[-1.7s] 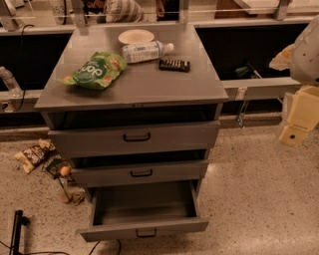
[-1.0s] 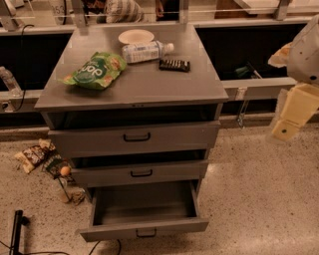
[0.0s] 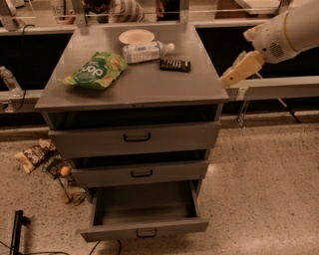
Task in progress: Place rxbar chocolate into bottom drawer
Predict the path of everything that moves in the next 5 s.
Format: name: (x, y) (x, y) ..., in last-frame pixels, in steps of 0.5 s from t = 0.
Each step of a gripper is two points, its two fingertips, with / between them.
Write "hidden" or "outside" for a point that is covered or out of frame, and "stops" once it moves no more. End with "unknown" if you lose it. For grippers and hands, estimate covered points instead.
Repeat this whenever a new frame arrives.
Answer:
robot gripper with yellow fingers: (222, 84)/(245, 34) (216, 78)/(238, 32) (208, 75)/(231, 32) (198, 73)/(221, 33) (185, 69)/(208, 31) (181, 70)/(200, 34) (176, 71)/(192, 37) (174, 73)/(191, 42) (170, 74)/(188, 47) (167, 73)/(183, 48) (165, 71)/(174, 55)

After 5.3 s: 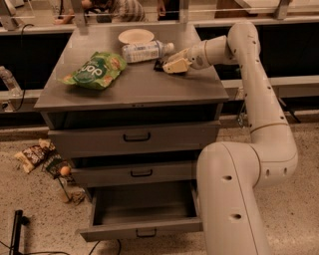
black rxbar chocolate bar: (169, 67) (171, 64) (176, 61) (180, 57) (188, 54) (195, 50) (222, 29) (225, 28) (227, 28) (211, 47) (190, 76)
robot gripper with yellow fingers: (164, 69)/(168, 60) (167, 62)/(169, 57) (171, 55)/(174, 50) (176, 50)/(178, 46) (183, 48)/(185, 44) (191, 43)/(192, 39) (216, 19)/(218, 14) (220, 17)/(222, 12) (224, 15)/(225, 11) (207, 37)/(209, 31) (186, 67)/(188, 61)

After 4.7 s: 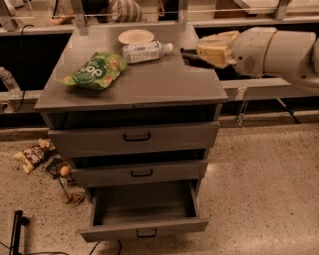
black rxbar chocolate bar: (201, 58) (184, 86) (173, 106) (163, 121) (158, 131) (148, 156) (145, 185) (145, 204) stops
robot gripper with yellow fingers: (197, 49)/(199, 43) (181, 76)/(182, 71) (168, 96)/(170, 91) (159, 112)/(161, 108) (155, 124)/(157, 119) (146, 151)/(148, 146) (141, 171)/(143, 166) (140, 181)/(142, 176) (140, 181)/(143, 176) (147, 183)/(151, 178) (166, 184)/(170, 180)

